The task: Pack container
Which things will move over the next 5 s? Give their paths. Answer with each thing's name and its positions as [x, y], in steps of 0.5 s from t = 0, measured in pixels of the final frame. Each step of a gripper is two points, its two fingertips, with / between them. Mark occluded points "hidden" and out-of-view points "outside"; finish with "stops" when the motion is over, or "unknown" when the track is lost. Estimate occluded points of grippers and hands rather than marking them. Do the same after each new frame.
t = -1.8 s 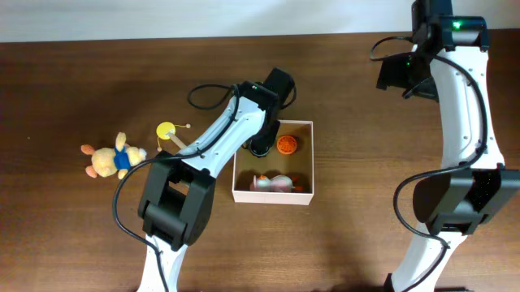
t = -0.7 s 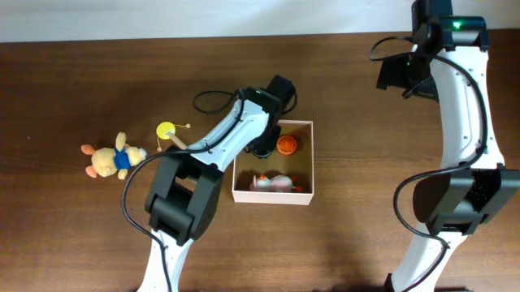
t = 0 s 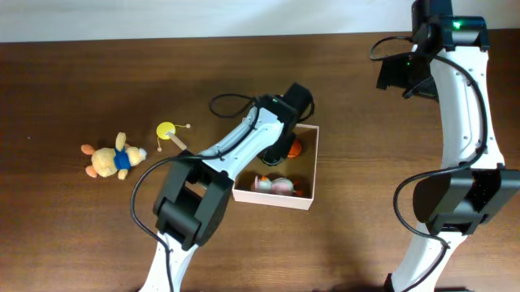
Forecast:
robot's left gripper: [267, 146]/[268, 146] [263, 134]/[263, 134] [251, 153]/[251, 153] [263, 153]/[263, 153] [265, 156]/[265, 156] [269, 162]/[269, 162] [271, 160]/[271, 160] [270, 151]/[270, 151] [244, 105]/[244, 105] [176, 93]/[191, 91] [176, 127]/[191, 122]

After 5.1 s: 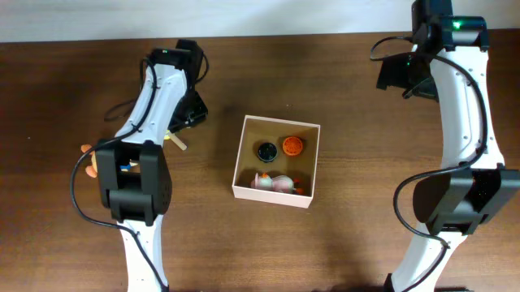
yellow rattle drum: [171, 135] [171, 135] [171, 135] [171, 135] [171, 136] [172, 132] [172, 114] [189, 105] [231, 111] [266, 128] [271, 139]
robot's left gripper: [178, 132]/[192, 127] [182, 142]/[194, 135] [177, 150]/[189, 144] [173, 148]/[184, 141] [176, 146]/[180, 143] [177, 146]/[180, 144] [179, 135]/[182, 134] [183, 96]/[187, 95] [234, 114]/[238, 114] [264, 134]/[268, 136] [266, 146]/[270, 148]

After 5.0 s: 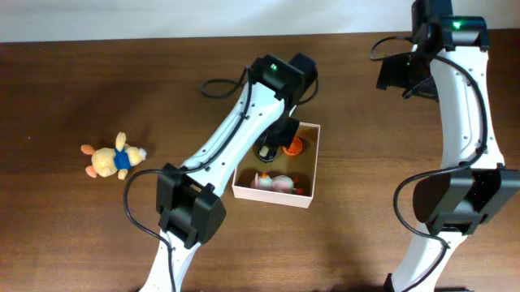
white cardboard box: [277, 161] [277, 161] [277, 161] [267, 153] [263, 152] stops
black round toy: [267, 152] [267, 152] [267, 152] [257, 148] [253, 147] stops
orange round toy: [292, 146] [292, 146] [292, 146] [280, 136] [276, 135] stops
pink and white duck toy: [275, 183] [275, 183] [275, 183] [270, 175] stops
yellow rattle drum: [271, 139] [266, 146] [258, 152] [242, 143] [236, 145] stops
robot's left gripper: [266, 146]/[270, 148] [261, 153]/[264, 154] [254, 158]/[258, 159] [237, 148]/[243, 149] [229, 144]/[252, 148] [239, 117]/[262, 120] [208, 93]/[233, 93] [136, 112]/[164, 110] [109, 139]/[137, 138] [110, 129]/[135, 128] [116, 144]/[142, 142]

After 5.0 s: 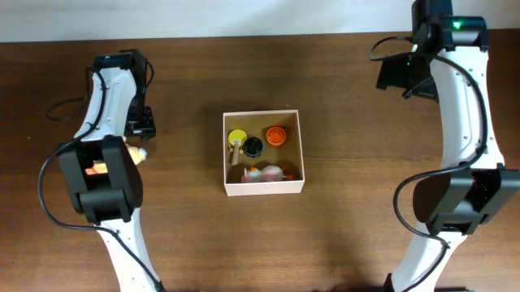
yellow plush with blue shirt: [113, 159] [114, 159] [115, 159] [132, 143] [159, 100] [223, 114] [249, 128] [249, 144] [252, 153] [259, 156] [263, 153]
robot's left gripper: [116, 144]/[142, 142] [116, 146]/[133, 145] [125, 146]/[125, 146] [137, 128]/[137, 128] [162, 82]/[162, 82] [236, 90]/[236, 90] [274, 108]/[274, 108] [256, 129]/[256, 129] [255, 145]/[255, 145] [266, 153]/[266, 153] [257, 150]/[289, 157]

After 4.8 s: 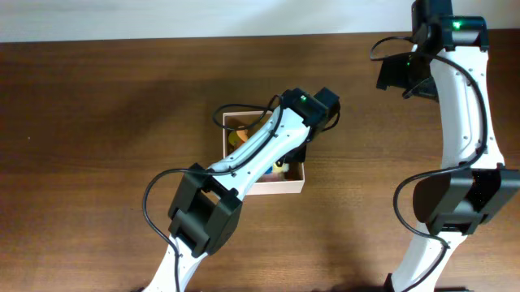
robot's left gripper: [270, 155]/[272, 155] [253, 146]/[289, 152] [239, 114]/[278, 117] [179, 72]/[222, 70] [105, 73]/[149, 64] [109, 75]/[152, 64] [116, 74]/[159, 61] [46, 51]/[98, 22] [66, 115]/[112, 90] [93, 169]/[136, 151] [109, 191]/[149, 176]

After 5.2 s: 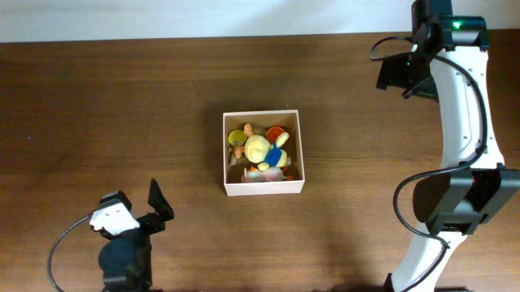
robot's right gripper: [385, 86]/[428, 96] [385, 86]/[428, 96] [385, 86]/[428, 96] [385, 86]/[428, 96] [385, 86]/[428, 96] [383, 67]/[426, 77] [422, 79]/[476, 95] [408, 138]/[458, 148] [376, 171]/[421, 171] [369, 181]/[411, 181] [368, 183]/[409, 183]

